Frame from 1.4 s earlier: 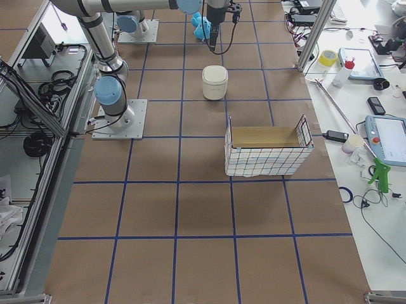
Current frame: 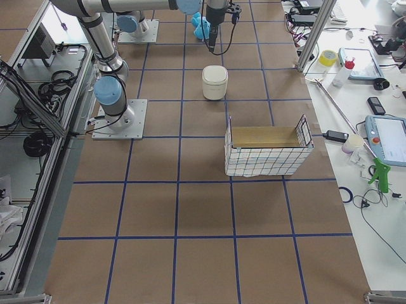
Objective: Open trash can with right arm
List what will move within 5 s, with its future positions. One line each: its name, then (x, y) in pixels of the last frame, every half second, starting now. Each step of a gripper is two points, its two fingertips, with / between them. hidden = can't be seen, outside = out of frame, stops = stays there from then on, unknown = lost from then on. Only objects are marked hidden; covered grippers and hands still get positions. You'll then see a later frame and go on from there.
robot's right gripper: (213, 39)/(211, 52) (212, 39)/(211, 52) (212, 39)/(210, 52) (212, 39)/(210, 52) (212, 39)/(210, 52) (213, 39)/(211, 52) (213, 40)/(211, 52) (215, 42)/(213, 52) (214, 50)/(214, 51) (213, 59)/(213, 59) (209, 68)/(209, 68)

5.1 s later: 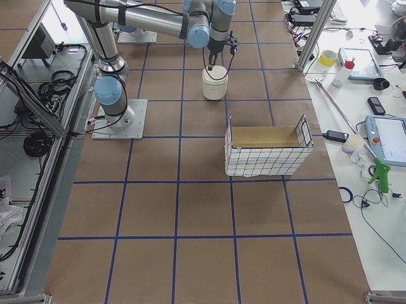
cream trash can lid: (215, 73) (215, 73) (215, 73) (215, 72) (215, 71) (215, 69) (215, 67) (215, 65) stops
robot's right gripper: (208, 69)/(208, 70) (205, 75)/(205, 75) (207, 77)/(207, 77) (208, 78)/(208, 78) (208, 79)/(208, 79) (212, 73)/(212, 73) (219, 59)/(218, 62) (220, 44)/(219, 56) (213, 42)/(211, 55) (207, 42)/(205, 55) (206, 42)/(204, 55)

